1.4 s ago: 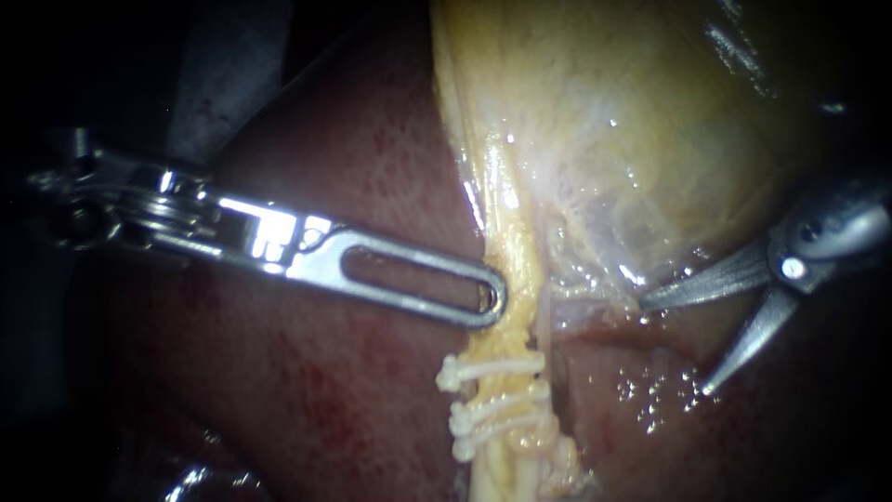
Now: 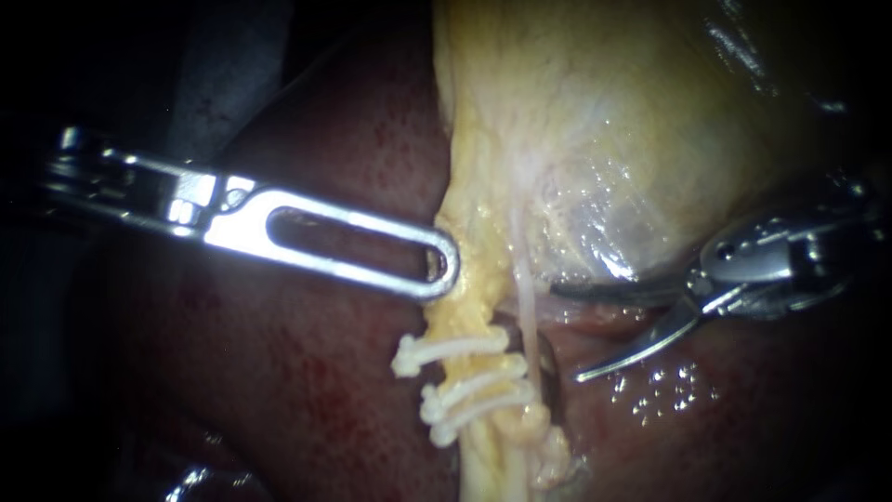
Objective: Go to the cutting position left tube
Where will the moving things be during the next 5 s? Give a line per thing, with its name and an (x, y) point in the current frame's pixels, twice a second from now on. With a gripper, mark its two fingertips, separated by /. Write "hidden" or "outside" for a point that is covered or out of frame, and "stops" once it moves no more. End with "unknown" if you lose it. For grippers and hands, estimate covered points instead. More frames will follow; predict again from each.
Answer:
right gripper: (549, 289)/(576, 379) (514, 312)/(538, 398) (496, 326)/(514, 406) (482, 336)/(492, 411) (467, 344)/(471, 415) (452, 351)/(450, 419) (446, 367)/(426, 427) (435, 371)/(414, 421) (429, 376)/(406, 427) stops

